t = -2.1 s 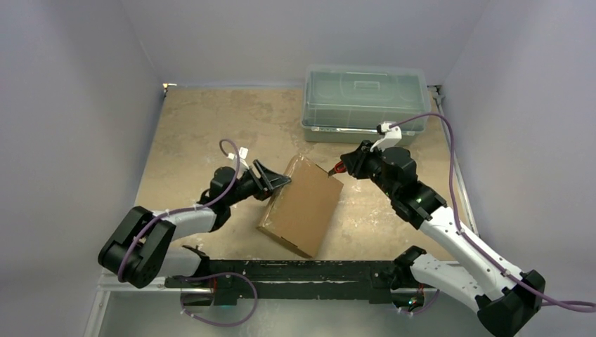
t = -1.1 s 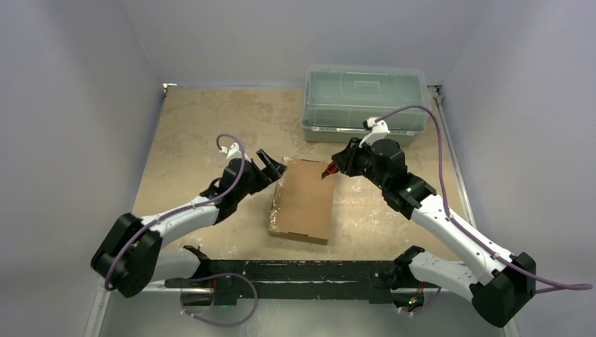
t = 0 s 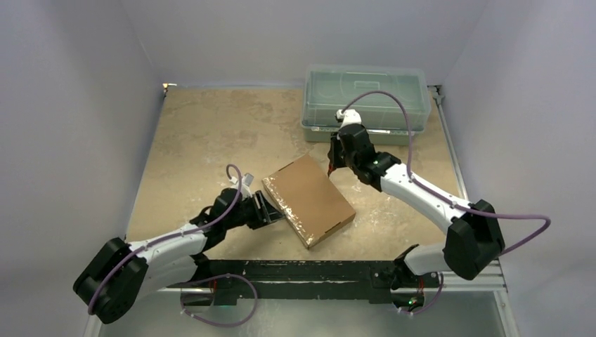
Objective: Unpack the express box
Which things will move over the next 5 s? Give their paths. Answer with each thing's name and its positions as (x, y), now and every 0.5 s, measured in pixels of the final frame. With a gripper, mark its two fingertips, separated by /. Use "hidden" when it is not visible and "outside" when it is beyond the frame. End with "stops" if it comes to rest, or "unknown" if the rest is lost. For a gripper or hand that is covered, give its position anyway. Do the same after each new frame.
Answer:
red utility knife: (332, 165) (328, 159) (285, 173) (279, 180) (274, 183) stops
robot's left gripper: (278, 219)/(284, 216) (250, 163)/(261, 158) (273, 160)/(281, 158) (280, 172)/(287, 172) stops
robot's right gripper: (330, 151)/(334, 151) (328, 146)/(333, 145) (280, 166)/(284, 163) (268, 170)/(272, 167) (264, 172)/(267, 169) stops

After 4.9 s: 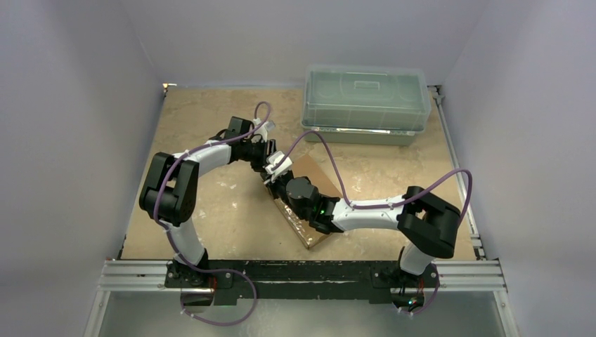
brown cardboard box: (308, 201) (308, 201) (310, 201) (313, 199) (313, 199) (313, 199) (316, 199) (319, 198) stops
red utility knife: (270, 184) (269, 185) (271, 186) (274, 187) (275, 188) (276, 188) (277, 189) (280, 188) stops
robot's left gripper: (280, 172)/(286, 172) (280, 172)/(286, 172) (280, 173)/(286, 172) (263, 164)/(275, 160) (251, 178)/(261, 169) (264, 189)/(274, 181) (270, 185)/(276, 180) (273, 183)/(279, 179) (275, 179)/(281, 175) (260, 183)/(272, 176) (271, 187)/(280, 181)
robot's right gripper: (260, 171)/(264, 169) (259, 173)/(263, 170) (263, 177)/(267, 174) (264, 178)/(267, 176) (265, 179)/(269, 176) (265, 179)/(269, 176) (267, 179)/(271, 176) (271, 180)/(275, 177) (278, 182)/(282, 179) stops

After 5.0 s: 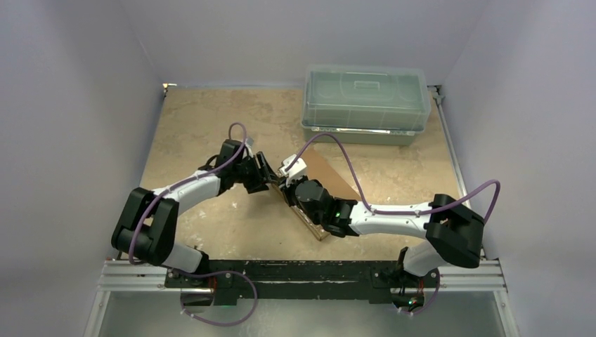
red utility knife: (285, 189) (288, 189) (294, 191) (299, 196) (299, 198) (297, 199) (297, 202) (302, 206) (305, 213) (314, 222) (310, 224)
robot's left gripper: (271, 187)/(280, 181) (277, 179)/(283, 176) (280, 173)/(286, 170) (278, 167)/(285, 163) (261, 174)/(273, 167) (277, 184)/(290, 178) (276, 184)/(289, 178) (276, 178)/(287, 172) (272, 174)/(283, 167) (273, 174)/(284, 167) (258, 173)/(272, 165)
robot's right gripper: (278, 181)/(282, 179) (282, 181)/(286, 179) (290, 189)/(294, 186) (296, 195)/(300, 192) (296, 197)/(300, 194) (295, 198)/(299, 196) (297, 201)/(301, 198) (301, 202)/(305, 200) (303, 208)/(307, 205) (309, 212)/(313, 209) (304, 213)/(309, 210)

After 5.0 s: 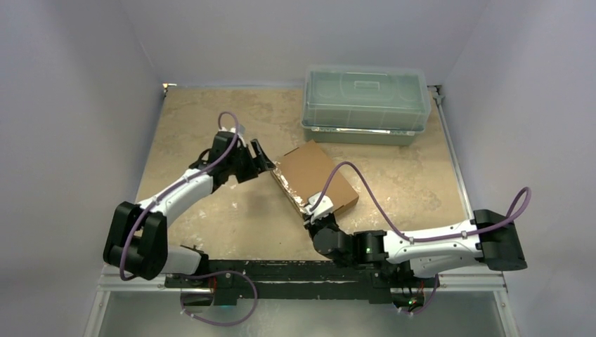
brown cardboard box: (315, 184) (315, 185) (316, 185) (316, 184) (311, 183) (307, 183) (299, 184) (284, 184) (263, 177) stops
red utility knife: (309, 224) (305, 224) (306, 226) (316, 228) (313, 220) hidden hidden hidden hidden hidden (308, 193)
robot's left gripper: (261, 175)/(275, 168) (277, 187)/(291, 182) (278, 182)/(290, 177) (279, 180)/(291, 175) (274, 177)/(287, 172) (257, 157)/(276, 153) (270, 158)/(284, 154) (247, 180)/(262, 175) (225, 206)/(244, 192) (229, 148)/(250, 141) (244, 145)/(264, 143)
robot's right gripper: (303, 213)/(308, 210) (298, 214)/(302, 211) (302, 215)/(306, 212) (308, 217)/(312, 215) (302, 204)/(306, 202) (334, 196)/(339, 195) (343, 197)/(348, 197) (320, 180)/(325, 179) (291, 133)/(296, 132) (314, 168)/(319, 168) (304, 180)/(308, 180)

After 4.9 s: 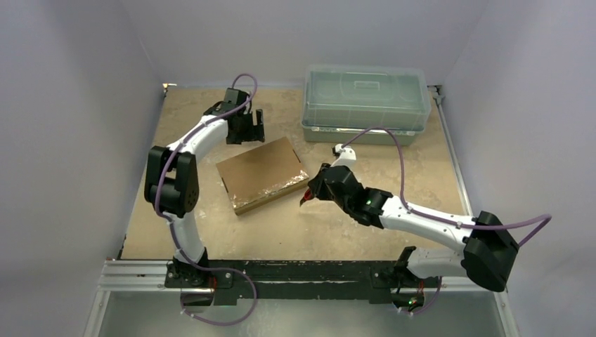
brown cardboard box: (264, 175) (261, 184) (257, 187) (257, 187) (257, 187) (261, 179) (265, 172) stops
red utility knife: (309, 195) (303, 190) (298, 163) (309, 161) (309, 170) (316, 171) (323, 172) hidden hidden hidden hidden
robot's left gripper: (245, 142)/(264, 139) (240, 155)/(260, 151) (228, 180)/(249, 175) (229, 185)/(248, 181) (252, 220)/(264, 215) (267, 229)/(283, 228) (300, 206)/(315, 205) (252, 186)/(272, 183) (250, 193)/(269, 194) (270, 172)/(286, 187) (249, 177)/(267, 177)
robot's right gripper: (309, 181)/(313, 181) (299, 179)/(303, 179) (298, 151)/(302, 151) (308, 148)/(312, 147) (307, 156)/(312, 155) (318, 159)/(322, 158) (326, 157)/(330, 157) (319, 160)/(323, 159) (292, 160)/(297, 159) (295, 163)/(300, 162) (297, 165)/(301, 164)

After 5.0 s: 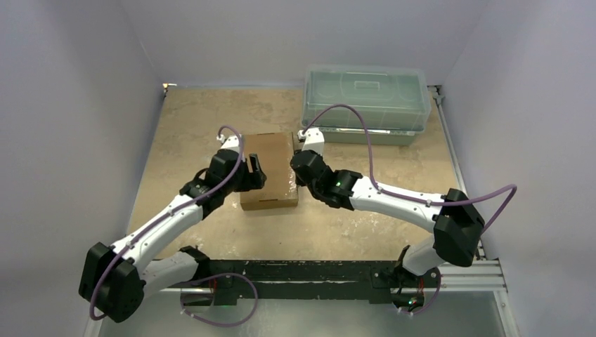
brown cardboard box: (269, 171) (271, 173) (272, 176) (274, 178) (272, 174) (266, 167) (264, 167) (261, 167) (258, 164) stops
robot's left gripper: (249, 179)/(266, 178) (272, 202)/(280, 190) (286, 198)/(290, 185) (286, 198)/(290, 185) (283, 191)/(295, 184) (277, 178)/(290, 185) (284, 179)/(293, 196) (281, 184)/(289, 196) (278, 177)/(286, 185) stops
robot's right gripper: (297, 166)/(301, 165) (298, 172)/(302, 171) (298, 177)/(303, 177) (300, 186)/(304, 186) (303, 175)/(307, 174) (296, 160)/(300, 159) (293, 160)/(297, 158) (291, 159)/(295, 158) (291, 157)/(295, 156) (293, 162)/(297, 161) (297, 161)/(301, 160)

